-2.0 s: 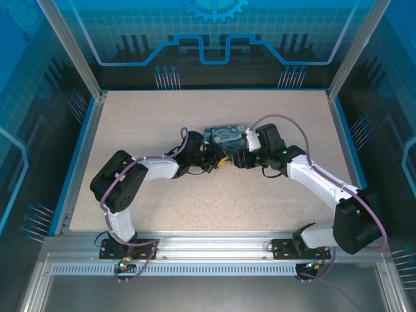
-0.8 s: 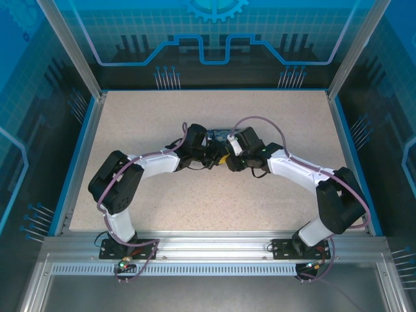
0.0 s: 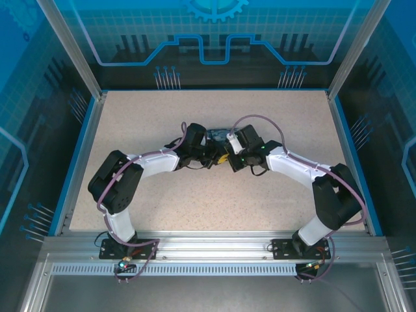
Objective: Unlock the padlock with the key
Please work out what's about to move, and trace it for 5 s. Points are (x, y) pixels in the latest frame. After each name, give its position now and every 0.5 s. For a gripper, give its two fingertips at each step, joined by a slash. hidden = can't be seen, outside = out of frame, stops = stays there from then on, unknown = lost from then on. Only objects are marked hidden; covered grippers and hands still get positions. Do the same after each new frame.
robot's right gripper: (231, 161)/(232, 161) (233, 159)/(240, 158) (234, 155)/(241, 154) (234, 161)/(241, 159) (232, 163)/(238, 160) (231, 161)/(236, 159) (232, 160)/(233, 159) (232, 160)/(232, 160) (232, 159)/(232, 159) (234, 154)/(238, 154) (233, 159)/(238, 157)

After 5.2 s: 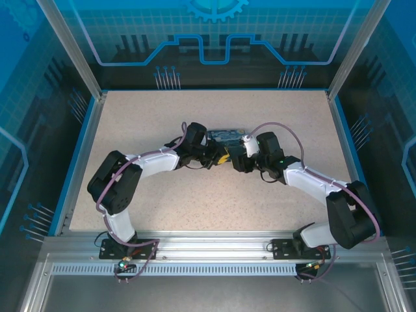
blue Starry Night tin box: (227, 145) (227, 145) (227, 146) (227, 146) (227, 146) (227, 146) (225, 146) (223, 145) (221, 144) (219, 142) (218, 141)
robot's left gripper: (227, 158)/(228, 156) (227, 158)/(227, 157) (226, 158)/(227, 157) (226, 158)/(227, 157) (226, 158)/(227, 157) (226, 157)/(227, 156) (225, 160)/(225, 158) (220, 168)/(225, 163) (217, 174)/(228, 164) (211, 168)/(225, 156) (201, 155)/(216, 144)
robot's right gripper: (233, 161)/(238, 158) (229, 165)/(234, 162) (230, 162)/(233, 160) (231, 161)/(231, 161) (230, 160)/(230, 160) (228, 158)/(232, 158) (229, 154)/(235, 155) (228, 156)/(235, 159) (227, 153)/(235, 155) (225, 145)/(233, 148) (232, 157)/(236, 157)

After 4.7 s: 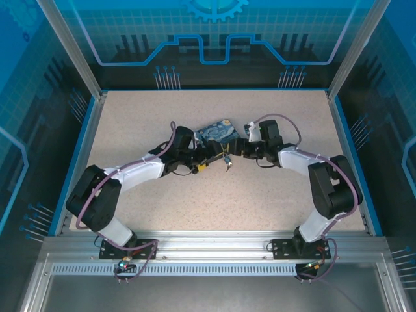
robot's left gripper: (208, 164)/(222, 152) (195, 151)/(209, 138) (189, 146)/(204, 135) (188, 146)/(204, 134) (188, 146)/(204, 134) (188, 146)/(204, 134) (188, 146)/(204, 134) (188, 146)/(204, 134) (188, 145)/(204, 134) (186, 142)/(203, 131) (182, 148)/(203, 142)
robot's right gripper: (228, 148)/(235, 150) (231, 159)/(237, 159) (227, 159)/(234, 159) (225, 159)/(230, 159) (225, 161)/(229, 161) (222, 162)/(228, 162) (222, 163)/(227, 162) (223, 162)/(227, 162) (225, 163)/(226, 163) stops

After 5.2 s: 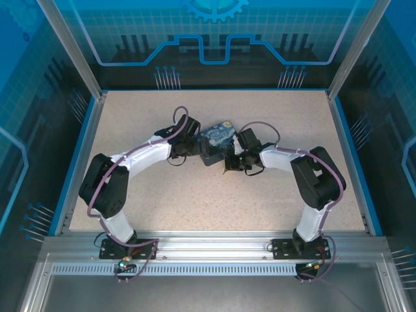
small blue padlock: (228, 161) (229, 162) (229, 162) (227, 160) (226, 160) (229, 161) (229, 161) (229, 160) (229, 158) (229, 156) (234, 153)
small silver keys on a ring: (226, 170) (228, 171) (229, 170) (225, 168) (225, 167) (227, 169) (226, 168) (225, 167) (224, 165) (224, 162) (231, 159)
robot's right gripper: (227, 166)/(228, 166) (228, 167)/(229, 168) (229, 167)/(230, 167) (225, 165)/(225, 165) (225, 163)/(226, 163) (229, 164)/(229, 165) (228, 163)/(229, 163) (225, 163)/(225, 163) (225, 161)/(225, 162) (226, 157)/(226, 157) (232, 152)/(232, 153)

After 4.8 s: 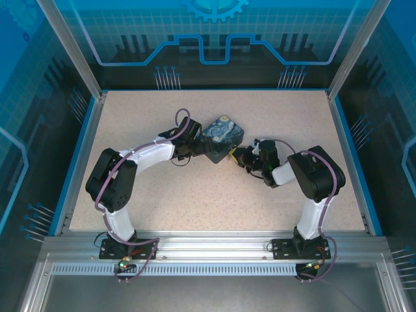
robot's left gripper: (188, 154)/(208, 149) (190, 155)/(210, 150) (191, 156)/(210, 150) (191, 156)/(211, 151) (191, 156)/(211, 151) (191, 156)/(211, 151) (192, 157)/(211, 152) (192, 156)/(211, 151) (191, 158)/(210, 152) (184, 166)/(204, 161) (186, 155)/(207, 150)
robot's right gripper: (231, 153)/(231, 153) (234, 155)/(235, 155) (237, 157)/(237, 157) (237, 156)/(237, 157) (237, 158)/(237, 158) (237, 158)/(238, 159) (235, 157)/(235, 157) (236, 155)/(236, 155) (242, 153)/(242, 154) (245, 153)/(246, 153) (237, 159)/(237, 160)

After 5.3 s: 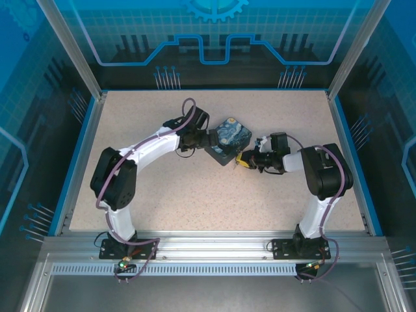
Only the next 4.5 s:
small blue padlock: (240, 155) (240, 155) (241, 154) (242, 152) (243, 149) (245, 145) (248, 149) (249, 152) stops
small silver keys on a ring: (237, 163) (237, 161) (237, 160) (238, 158) (239, 155) (241, 151) (245, 155) (246, 158) stops
robot's left gripper: (192, 146)/(213, 142) (192, 147)/(214, 146) (192, 146)/(214, 146) (193, 145)/(214, 146) (194, 145)/(215, 145) (194, 145)/(216, 145) (195, 145)/(217, 145) (196, 147)/(217, 147) (195, 148)/(216, 150) (200, 142)/(221, 144)
robot's right gripper: (238, 160)/(238, 160) (238, 158)/(238, 158) (239, 157)/(239, 157) (239, 154)/(239, 155) (241, 151)/(241, 152) (242, 142)/(242, 143) (245, 153)/(245, 153) (250, 154)/(251, 154) (246, 154)/(246, 155) (247, 157)/(247, 157)

